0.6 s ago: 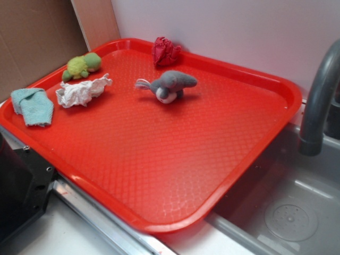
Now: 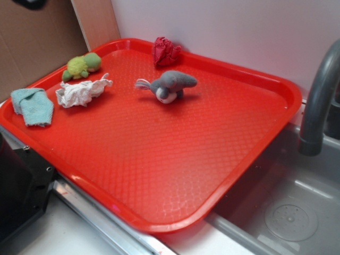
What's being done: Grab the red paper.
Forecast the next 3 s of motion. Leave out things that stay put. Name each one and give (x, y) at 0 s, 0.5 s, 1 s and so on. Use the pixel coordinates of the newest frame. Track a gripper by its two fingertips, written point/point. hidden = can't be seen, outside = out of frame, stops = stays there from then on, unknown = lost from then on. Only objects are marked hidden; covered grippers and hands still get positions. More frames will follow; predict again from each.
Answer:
black robot gripper: (2, 0)/(37, 7) (48, 8)/(85, 23) (57, 10)/(94, 26) (86, 23)/(122, 40) (125, 40)/(159, 58) (147, 50)/(176, 68) (151, 54)/(174, 69)

